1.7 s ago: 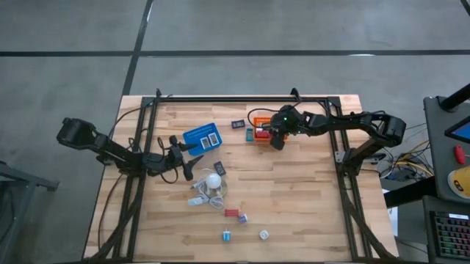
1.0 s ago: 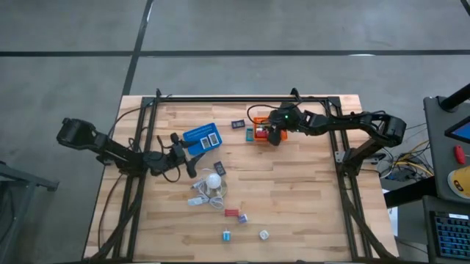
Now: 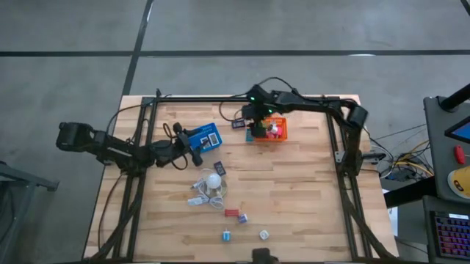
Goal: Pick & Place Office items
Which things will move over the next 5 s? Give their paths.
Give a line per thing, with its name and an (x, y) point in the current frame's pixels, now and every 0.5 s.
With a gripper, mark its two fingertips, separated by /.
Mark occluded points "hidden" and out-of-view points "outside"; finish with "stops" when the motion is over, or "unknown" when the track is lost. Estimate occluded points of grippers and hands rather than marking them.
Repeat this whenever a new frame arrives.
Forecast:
robot's right gripper: (246, 126)/(246, 118) (240, 125)/(238, 117) (239, 123)/(238, 115) (240, 128)/(239, 115) (242, 131)/(240, 119) (242, 134)/(240, 123) (241, 128)/(240, 123) (241, 126)/(241, 121) (236, 125)/(236, 119) (228, 134)/(227, 129) (216, 129)/(215, 124)

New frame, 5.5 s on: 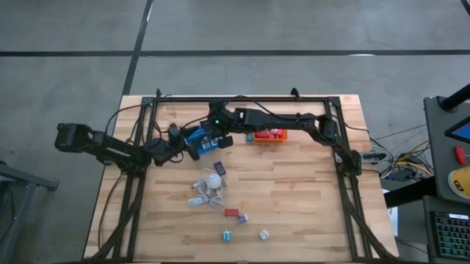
robot's left gripper: (200, 127)/(206, 134) (197, 123)/(204, 128) (199, 124)/(202, 126) (200, 124)/(201, 125) (200, 125)/(201, 126) (200, 125)/(201, 126) (200, 125)/(201, 126) (200, 128)/(201, 129) (198, 134)/(199, 135) (198, 136)/(199, 138) (199, 137)/(200, 139)
robot's right gripper: (211, 126)/(210, 120) (209, 127)/(208, 121) (208, 127)/(207, 121) (207, 127)/(206, 121) (206, 125)/(206, 124) (207, 126)/(207, 124) (210, 130)/(208, 120) (216, 126)/(215, 115) (224, 130)/(223, 118) (246, 133)/(247, 121) (251, 141)/(251, 130)

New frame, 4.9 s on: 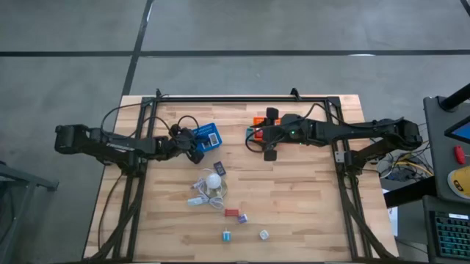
small red block: (231, 213) (231, 213) (231, 213) (231, 213) (228, 212) (229, 213) (228, 212) (230, 212) (229, 215) (225, 204) (241, 175)
robot's left gripper: (199, 137)/(200, 139) (197, 134)/(202, 139) (198, 132)/(203, 138) (203, 147)/(207, 155) (202, 152)/(205, 160) stops
robot's right gripper: (250, 139)/(250, 128) (255, 159)/(253, 149) (255, 193)/(251, 183) (242, 213)/(238, 203) (235, 217)/(230, 205) (232, 218)/(228, 206) (229, 217)/(227, 204) (231, 218)/(229, 208) (231, 217)/(230, 212) (227, 206)/(227, 201) (238, 185)/(238, 179)

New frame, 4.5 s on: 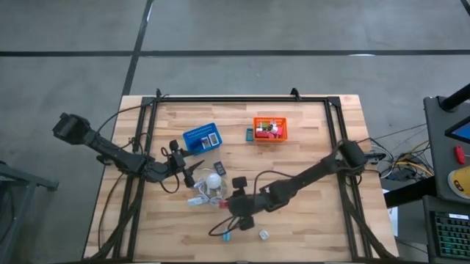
small red block: (225, 204) (241, 175) (257, 145) (265, 131) (268, 126) (271, 121) stops
robot's right gripper: (227, 206)/(227, 201) (238, 185)/(238, 179) (252, 155)/(252, 150) (269, 120)/(270, 116) (270, 122)/(272, 119) (270, 124)/(272, 120) (275, 126)/(277, 122) (273, 128)/(278, 120) (269, 128)/(273, 120) (266, 176)/(265, 168) (260, 200)/(257, 188)

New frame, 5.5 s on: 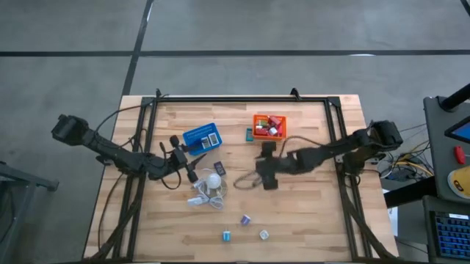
orange basket: (269, 128) (269, 128) (270, 127) (272, 126) (278, 123) stops
robot's right gripper: (255, 170)/(255, 160) (250, 145)/(250, 137) (242, 137)/(242, 137) (249, 133)/(249, 133) (256, 134)/(256, 134) (250, 135)/(250, 135) (249, 137)/(249, 137) (250, 139)/(250, 139) (254, 145)/(254, 145) (246, 143)/(246, 143) (242, 137)/(241, 130)

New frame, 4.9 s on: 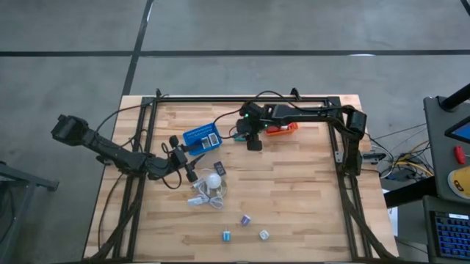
small teal box: (241, 137) (241, 137) (241, 137) (241, 137) (241, 137) (241, 137) (242, 137) (250, 139) (253, 141) stops
robot's right gripper: (242, 137)/(242, 131) (244, 134)/(244, 134) (244, 132)/(244, 131) (245, 140)/(244, 131) (240, 141)/(239, 130) (242, 142)/(241, 130) (248, 146)/(247, 137) (257, 150)/(256, 142) (250, 141)/(250, 134) (246, 137)/(249, 131) (253, 142)/(256, 136)

